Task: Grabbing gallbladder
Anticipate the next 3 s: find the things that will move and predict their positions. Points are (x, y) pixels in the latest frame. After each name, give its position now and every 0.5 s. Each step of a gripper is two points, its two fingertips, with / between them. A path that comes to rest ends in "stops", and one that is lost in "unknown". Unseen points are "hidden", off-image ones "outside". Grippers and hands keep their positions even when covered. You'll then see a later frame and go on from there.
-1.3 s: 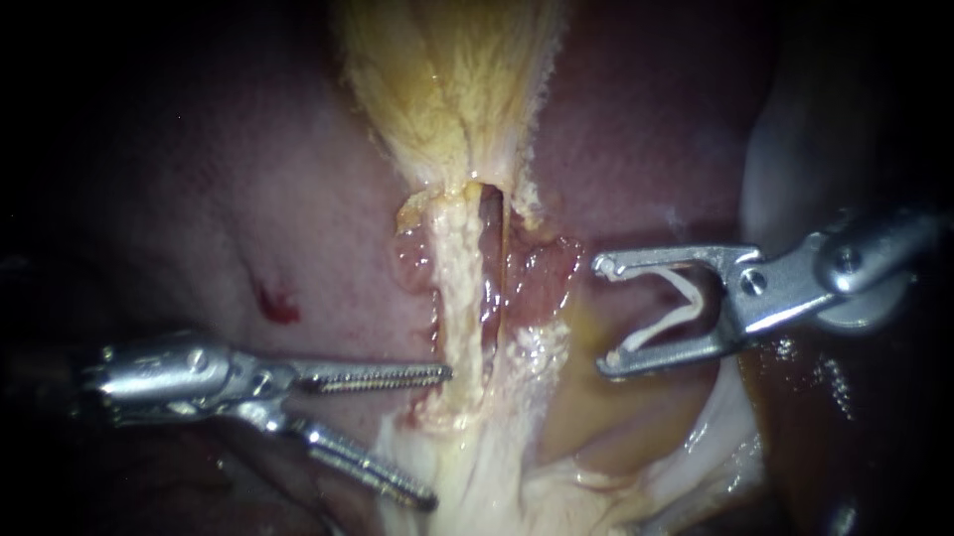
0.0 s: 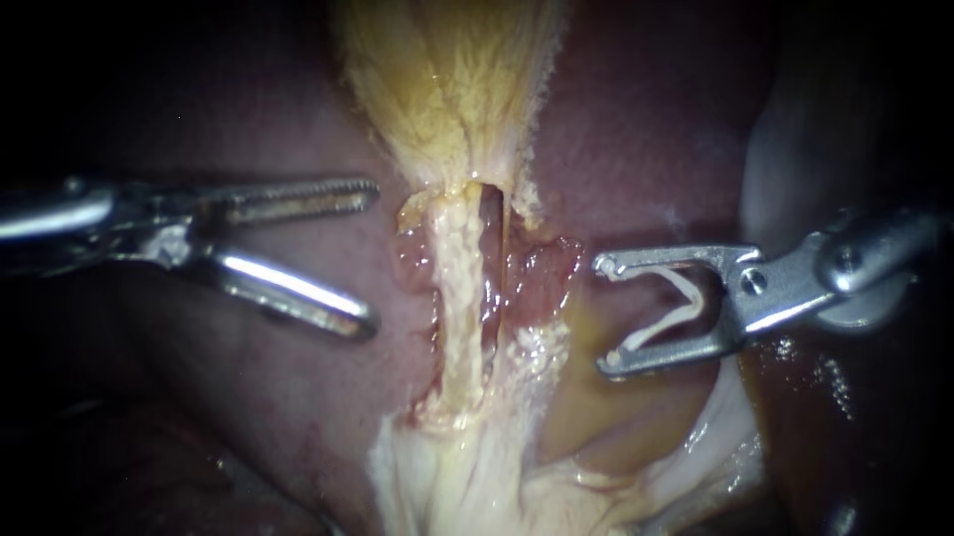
left gripper: (377, 191)/(373, 326) (411, 185)/(414, 284) (446, 179)/(455, 241) (452, 207)/(455, 228) (428, 201)/(426, 219) (379, 171)/(377, 190) (340, 147)/(337, 167)

